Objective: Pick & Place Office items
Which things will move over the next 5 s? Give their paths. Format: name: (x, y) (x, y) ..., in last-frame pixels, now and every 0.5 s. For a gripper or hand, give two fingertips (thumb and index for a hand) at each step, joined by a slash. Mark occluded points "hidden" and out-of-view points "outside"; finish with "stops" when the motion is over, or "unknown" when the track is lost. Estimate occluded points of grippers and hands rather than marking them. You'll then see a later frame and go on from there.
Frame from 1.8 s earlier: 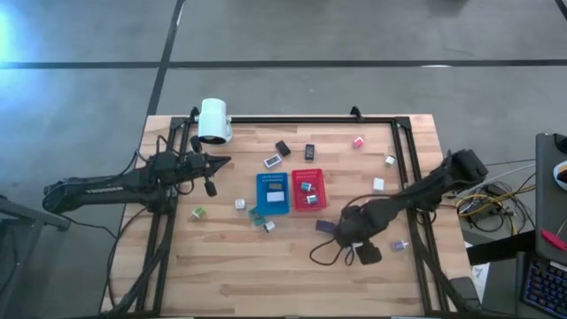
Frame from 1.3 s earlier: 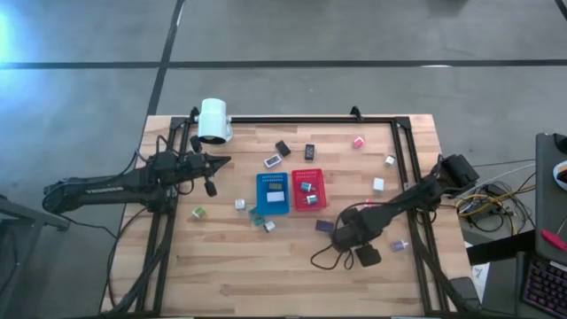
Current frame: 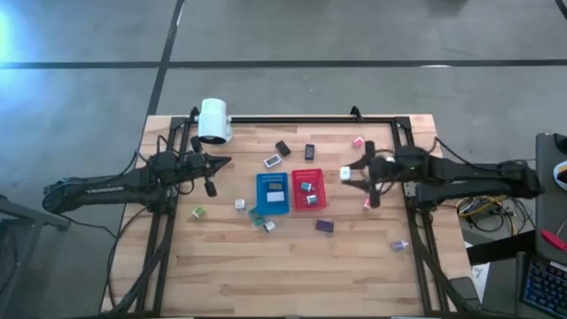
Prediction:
white charger cube: (346, 174) (366, 168) (365, 170) (363, 170) (361, 170) (350, 170) (326, 170) (307, 169) hidden hidden (308, 183)
robot's right gripper: (343, 181)/(342, 171) (363, 174)/(363, 164) (361, 175)/(363, 165) (359, 176)/(360, 166) (357, 176)/(359, 167) (352, 174)/(353, 164) (322, 172)/(324, 164) (303, 179)/(304, 171) (305, 185)/(306, 177) (304, 188)/(306, 175) (304, 176)/(304, 163)

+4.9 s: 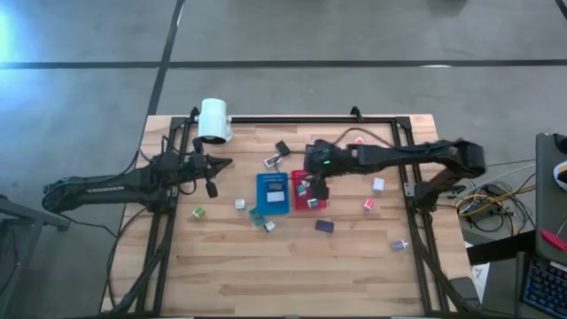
robot's left gripper: (232, 160)/(232, 160) (232, 160)/(232, 160) (232, 160)/(232, 160) (232, 160)/(232, 160) (232, 160)/(232, 160) (232, 160)/(232, 160) (232, 160)/(232, 160) (233, 160)/(233, 161) (233, 160)/(233, 160) (249, 130)/(249, 130) (285, 134)/(286, 136)
robot's right gripper: (303, 179)/(304, 165) (336, 166)/(336, 159) (364, 168)/(364, 168) (366, 173)/(366, 173) (365, 174)/(365, 174) (362, 174)/(362, 174) (360, 175)/(360, 175) stops

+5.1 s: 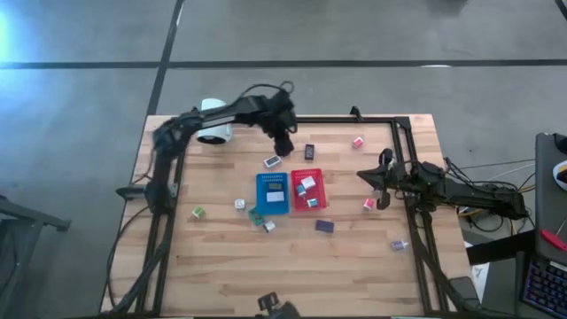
small black box: (283, 148) (283, 148) (283, 148) (283, 148) (283, 148) (283, 148) (283, 148) (283, 148) (283, 144) (271, 142) (251, 147)
robot's left gripper: (287, 137)/(288, 140) (285, 135)/(292, 149) (278, 135)/(286, 151) (277, 139)/(286, 154) (278, 140)/(287, 156) (278, 142)/(287, 157) (279, 142)/(287, 157) (282, 145)/(287, 157) (284, 141)/(289, 153) (277, 127)/(281, 141) (246, 137)/(247, 154)

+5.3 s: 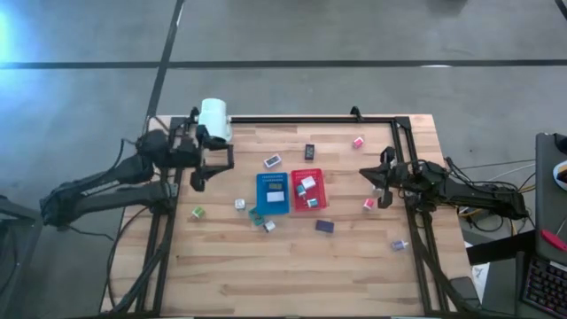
small black box: (230, 156) (224, 168) (226, 175) (226, 176) (226, 176) (226, 176) (226, 176) (233, 174) (244, 169) (269, 187) (274, 193)
robot's left gripper: (231, 147)/(230, 165) (226, 160)/(224, 178) (228, 167)/(225, 185) (228, 168)/(226, 186) (229, 168)/(226, 186) (228, 168)/(226, 186) (228, 168)/(226, 186) (229, 166)/(226, 185) (243, 159)/(241, 175) (271, 183)/(268, 198) (277, 187)/(277, 201)

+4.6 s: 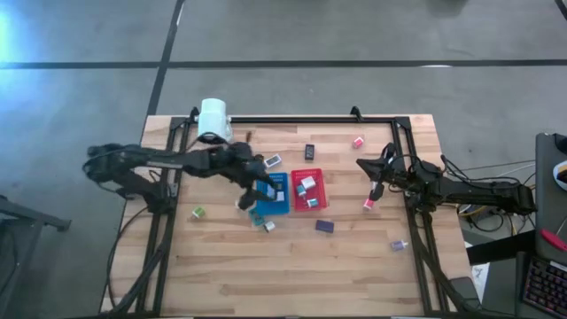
robot's left gripper: (275, 185)/(272, 200) (277, 187)/(276, 201) (277, 187)/(276, 203) (278, 186)/(277, 202) (276, 183)/(275, 200) (274, 182)/(273, 199) (269, 158)/(267, 180) (234, 160)/(235, 167) (230, 164)/(230, 165) (227, 162)/(227, 162) (229, 167)/(229, 168)

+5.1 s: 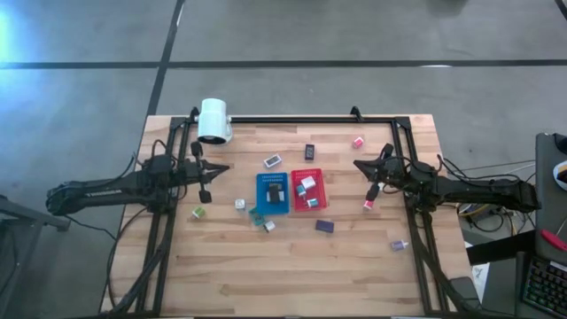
hand on the right: outside outside outside outside outside outside outside outside (411, 316)/(407, 305) (402, 313)/(396, 297) (401, 313)/(393, 295)
robot's right gripper: (353, 162)/(353, 162) (353, 162)/(353, 162) (354, 161)/(354, 161) (353, 162)/(353, 162) (351, 170)/(351, 170) (351, 161)/(351, 161) (355, 140)/(355, 140) (360, 135)/(360, 135) (361, 146)/(359, 140) (358, 146)/(354, 136) (357, 148)/(353, 138)

